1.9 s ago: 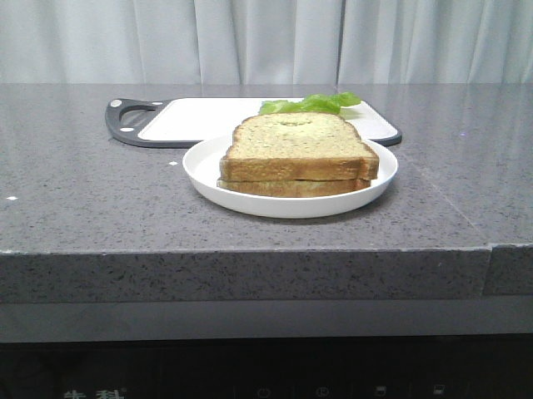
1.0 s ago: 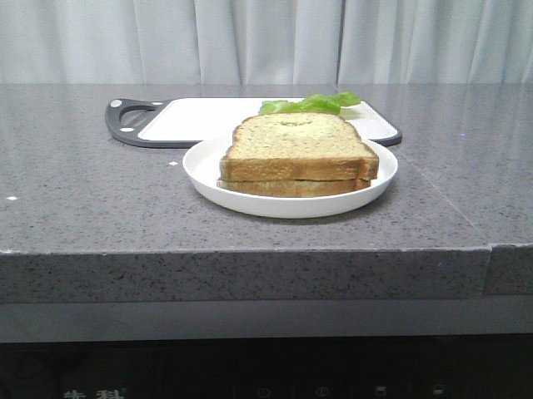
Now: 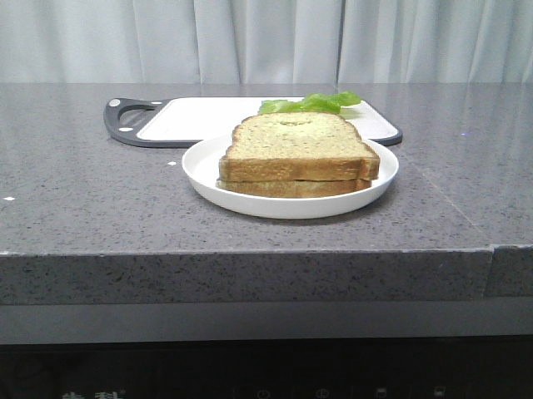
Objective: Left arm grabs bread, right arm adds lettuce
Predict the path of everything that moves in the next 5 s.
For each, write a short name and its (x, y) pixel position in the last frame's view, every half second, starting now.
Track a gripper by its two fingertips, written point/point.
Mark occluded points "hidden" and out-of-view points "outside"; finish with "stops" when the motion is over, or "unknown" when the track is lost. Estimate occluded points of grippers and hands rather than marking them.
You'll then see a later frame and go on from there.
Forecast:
slice of bread: (299, 148) (299, 148) (299, 148) (299, 148) (299, 148) (298, 148) (295, 144) (291, 116) (284, 47) (153, 5) (12, 1)
robot's left gripper: outside outside outside (106, 23)/outside (236, 101)/(290, 79) (246, 131)/(290, 116) (265, 123)/(271, 121) (264, 78)/(266, 77) outside outside outside

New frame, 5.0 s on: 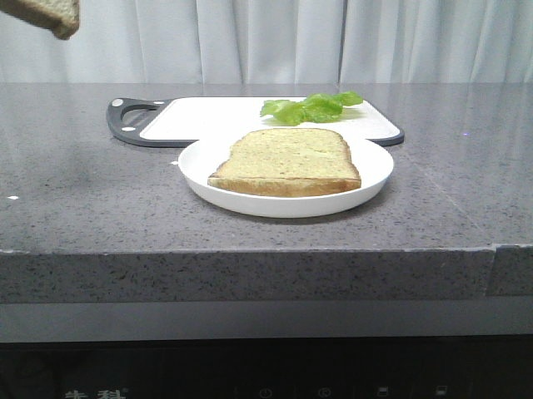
slice of bread: (12, 0) (4, 10) stops
green lettuce leaf: (310, 108) (310, 108) (310, 108) (310, 108) (310, 109) (311, 108) (314, 80) (325, 21) (301, 63) (289, 110) (292, 140)
robot's right gripper: outside outside (346, 53)/(386, 42) (324, 96)/(357, 84) (332, 104)/(349, 97) (338, 110)/(341, 109) (341, 82)/(344, 81) (356, 27)/(359, 27) (356, 34)/(359, 33) (332, 112)/(335, 110) (334, 134)/(337, 133)

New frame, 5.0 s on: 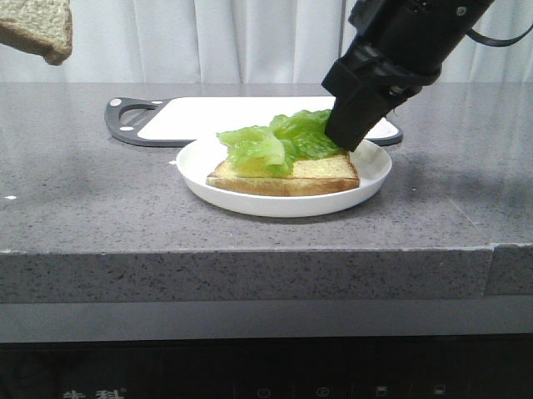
slice of bread: (6, 9) (6, 9) (6, 9) (67, 0) (221, 1) (245, 40) (270, 80) (286, 117) stops
robot's left gripper: outside outside outside outside outside outside outside (245, 86)/(246, 83) (230, 120)/(258, 74) (194, 23)/(201, 11) outside
robot's right gripper: (334, 134)/(337, 133) (324, 130)/(353, 115) (345, 55)/(378, 47) (432, 10)/(432, 10) outside outside stops

